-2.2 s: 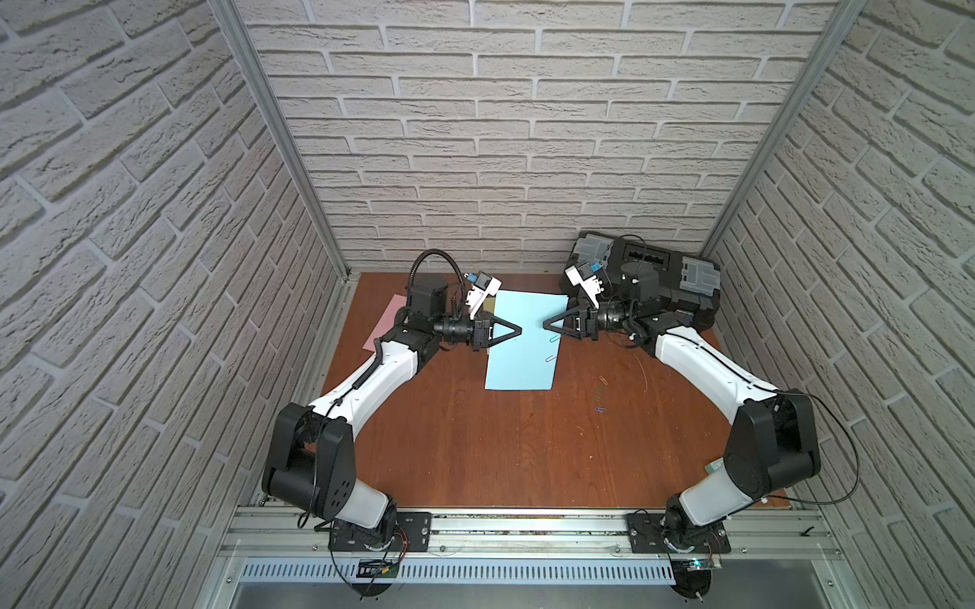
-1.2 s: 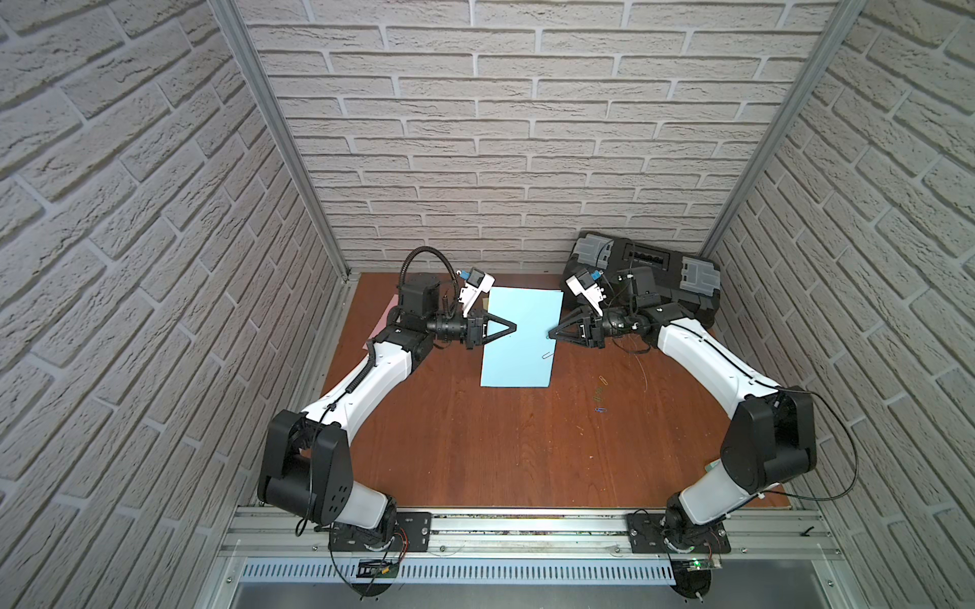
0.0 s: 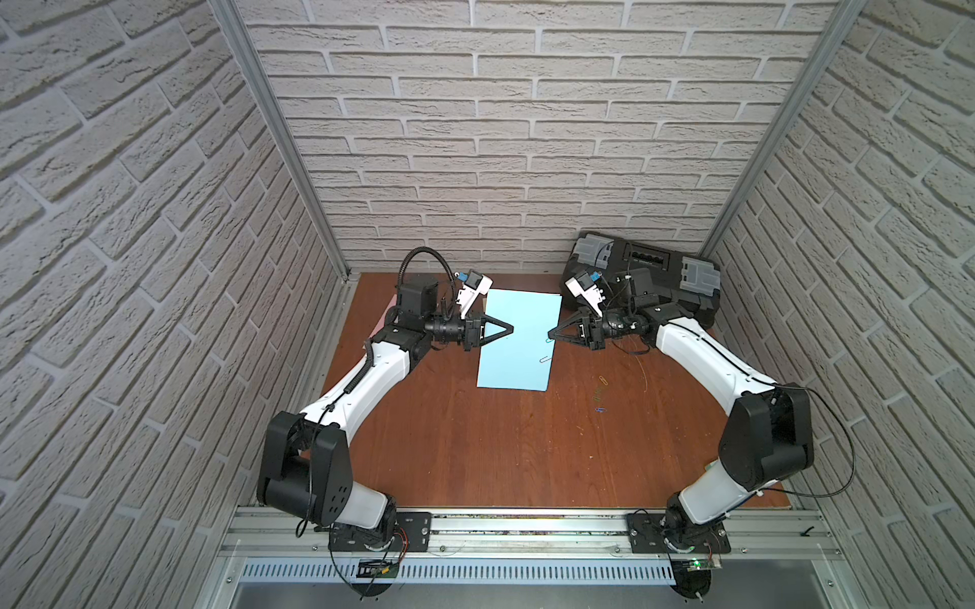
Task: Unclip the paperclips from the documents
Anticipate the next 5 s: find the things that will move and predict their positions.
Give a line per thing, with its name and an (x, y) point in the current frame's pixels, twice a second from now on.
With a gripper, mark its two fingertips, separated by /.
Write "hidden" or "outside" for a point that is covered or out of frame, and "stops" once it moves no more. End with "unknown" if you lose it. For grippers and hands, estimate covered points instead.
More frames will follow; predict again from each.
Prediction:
small paperclip: (550, 335) (550, 335) (550, 336) (552, 340) (574, 365) (593, 387) (598, 395) stops
robot's right gripper: (550, 334)/(550, 334) (550, 334)/(550, 333) (550, 334)/(550, 334) (553, 335)/(553, 335) (576, 371)/(576, 371) (594, 389)/(595, 389) (598, 396)/(602, 397) (595, 389)/(604, 390) (580, 365)/(592, 364) (569, 358)/(575, 351) (549, 343)/(552, 334)

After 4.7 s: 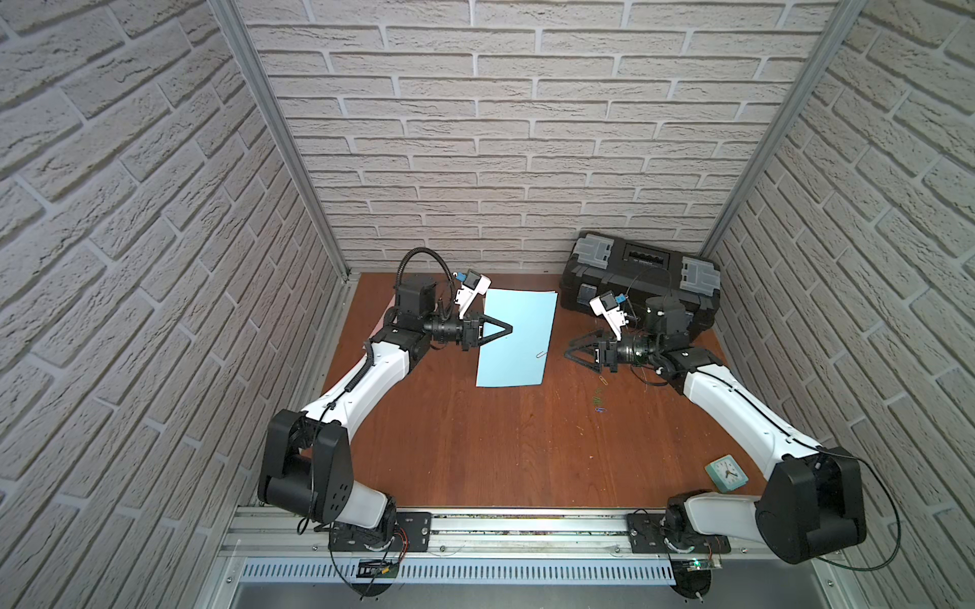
robot's right gripper: (564, 353)/(568, 344) (541, 342)/(543, 334) (536, 339)/(536, 337) (536, 333)/(536, 333) (537, 329)/(537, 328) (536, 333)/(536, 329) (541, 347)/(541, 341) (544, 348)/(543, 344) stops

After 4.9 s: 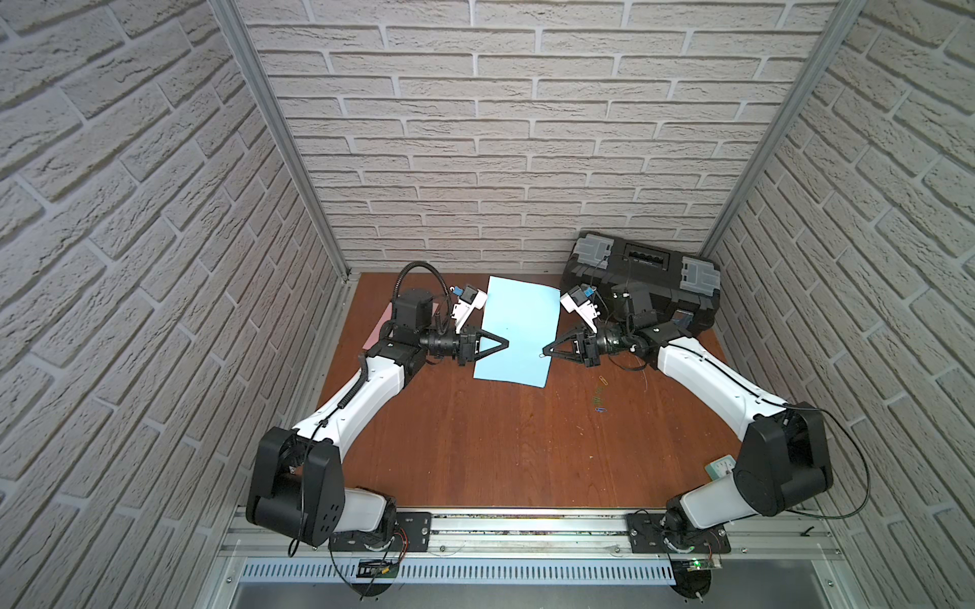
light blue paper sheet: (516, 332) (516, 332) (516, 331) (515, 329) (509, 325) (506, 321) (507, 316) (508, 313) (510, 311) (508, 317) (504, 326)
small paperclip: (544, 353) (544, 353) (545, 353) (548, 351) (557, 351) (580, 380) (592, 399) stops
robot's left gripper: (506, 343)/(506, 343) (506, 343)/(506, 343) (506, 344)/(506, 344) (502, 342)/(502, 342) (500, 340)/(500, 340) (500, 335)/(500, 335) (504, 327)/(504, 327) (505, 324)/(505, 324) (508, 318)/(508, 318) (503, 322)/(503, 322) (490, 332)/(498, 330)
robot's right gripper: (545, 351)/(545, 350) (546, 350)/(545, 350) (546, 350)/(546, 350) (551, 348)/(551, 347) (556, 349)/(556, 349) (582, 380)/(582, 380) (592, 400)/(592, 400) (594, 405)/(602, 406) (595, 395)/(608, 397) (592, 385)/(608, 388) (591, 385)/(606, 388)

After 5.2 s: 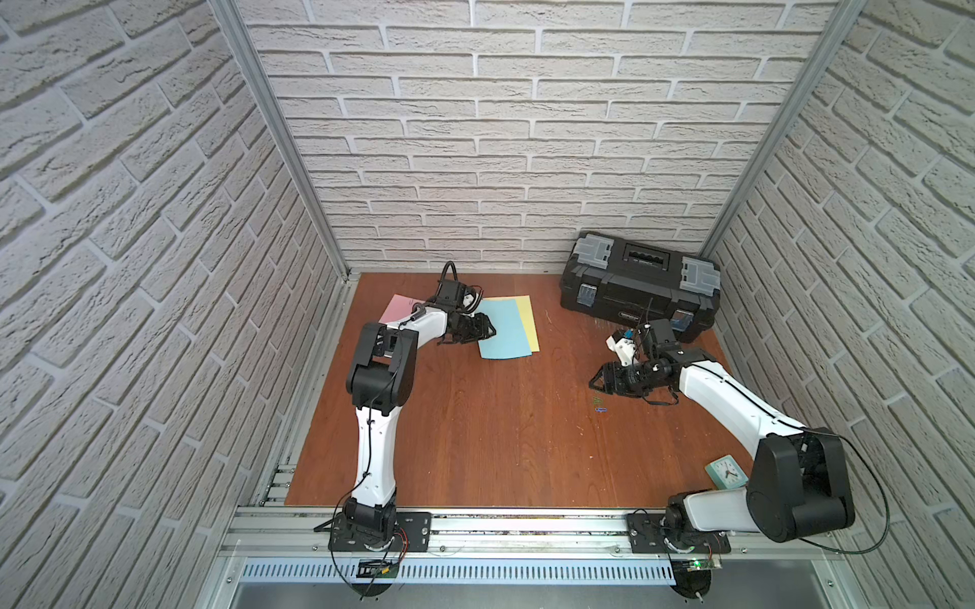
pink paper sheet: (401, 327) (401, 327) (401, 327) (401, 327) (419, 342) (430, 350) (430, 352) (434, 359) (464, 401) (488, 417) (489, 414)
small paperclip: hidden hidden hidden hidden hidden hidden (449, 336) (456, 344) (488, 384) (511, 399) (512, 397)
robot's left gripper: (482, 336)/(495, 333) (442, 327)/(465, 323) (397, 334)/(421, 329) (399, 346)/(421, 340) (434, 359)/(456, 355) (435, 352)/(457, 349) (421, 344)/(433, 343) (433, 360)/(443, 360) (466, 406)/(476, 407) (489, 416)/(504, 418) (462, 408)/(486, 407)
robot's right gripper: (590, 385)/(606, 388) (589, 384)/(605, 387) (587, 381)/(603, 384) (586, 376)/(602, 379) (586, 375)/(601, 377) (586, 373)/(601, 375) (585, 372)/(600, 374) (585, 371)/(600, 372) (583, 370)/(597, 372) (579, 373)/(593, 375) (569, 378)/(583, 380)

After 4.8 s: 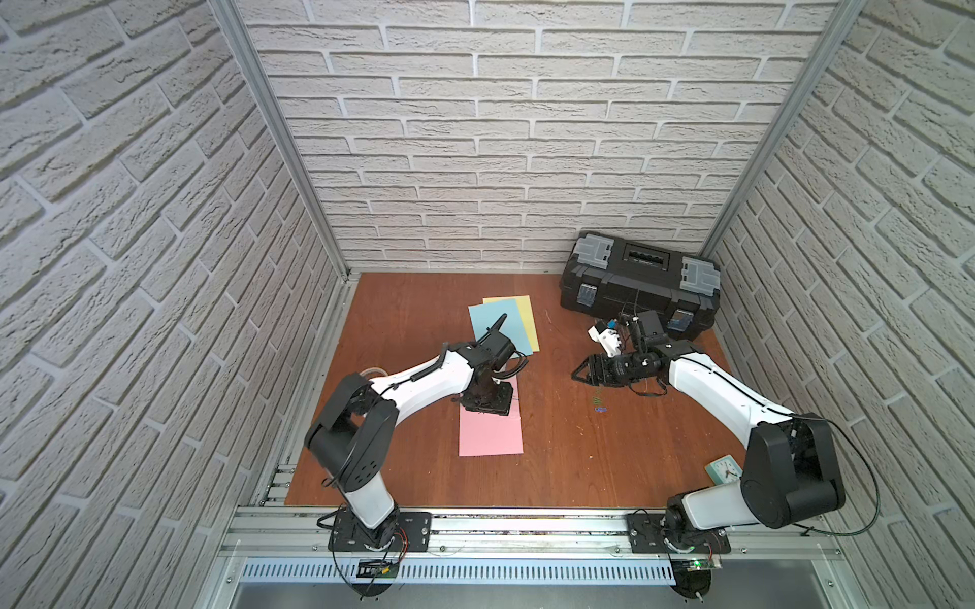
pink paper sheet: (489, 414) (491, 414) (513, 414) (527, 416) (530, 417) (530, 417) (531, 417) (531, 417) (529, 417) stops
small paperclip: (512, 397) (513, 398) (537, 400) (549, 399) hidden hidden hidden hidden hidden hidden hidden
robot's left gripper: (484, 408)/(506, 410) (448, 415)/(472, 411) (481, 408)/(502, 406) (499, 415)/(520, 413) (488, 409)/(510, 406) (493, 399)/(513, 398) (500, 405)/(519, 404) (502, 405)/(521, 404) (503, 406)/(522, 405) (508, 405)/(521, 404) (513, 402)/(519, 402)
robot's right gripper: (572, 376)/(587, 378) (563, 380)/(578, 380) (555, 383)/(569, 384) (550, 391)/(565, 391) (550, 406)/(566, 406) (546, 412)/(563, 412) (542, 412)/(559, 411) (540, 411)/(557, 410) (534, 410)/(551, 409) stops

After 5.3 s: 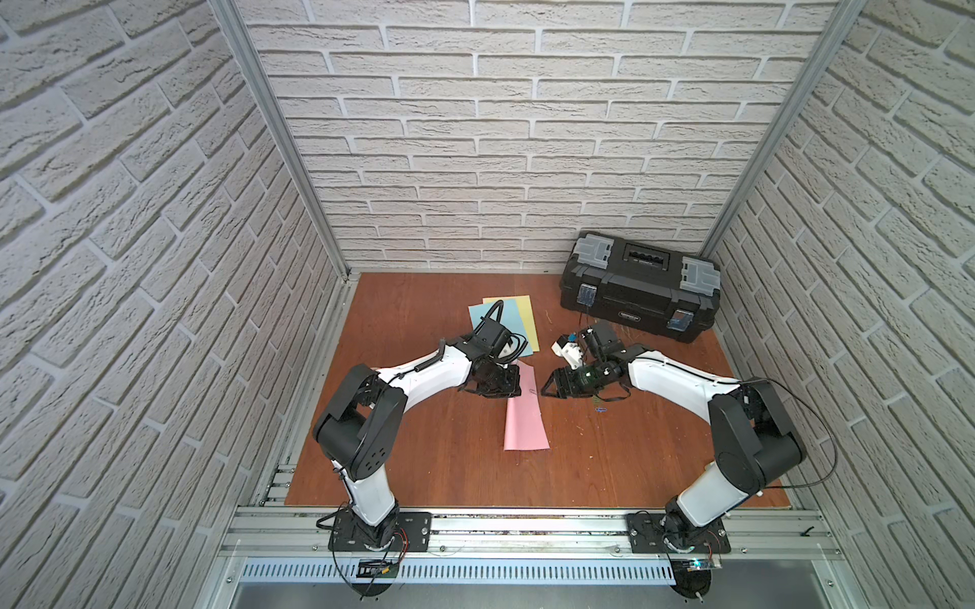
pink paper sheet: (524, 408) (527, 396) (532, 393) (534, 391) (535, 390) (536, 391) (542, 384) (551, 371) (548, 372) stops
small paperclip: (533, 391) (541, 379) (547, 377) (550, 376) (553, 375) (554, 376) (560, 373) (570, 367) (571, 364) stops
robot's left gripper: (514, 394)/(519, 393) (521, 382)/(525, 382) (527, 379)/(531, 379) (527, 377)/(530, 377) (526, 376)/(530, 376) (527, 377)/(530, 377) (510, 370)/(526, 370) (495, 353)/(513, 354) (504, 339)/(520, 346) (521, 333)/(533, 343) (530, 335)/(536, 343)
robot's right gripper: (542, 393)/(558, 393) (548, 366)/(560, 367) (539, 357)/(546, 359) (539, 363)/(542, 364) (541, 363)/(542, 364) (541, 362)/(541, 362) (546, 360)/(546, 360) (556, 352)/(556, 352) (558, 348)/(558, 348) (555, 348)/(555, 348) (557, 340)/(557, 340)

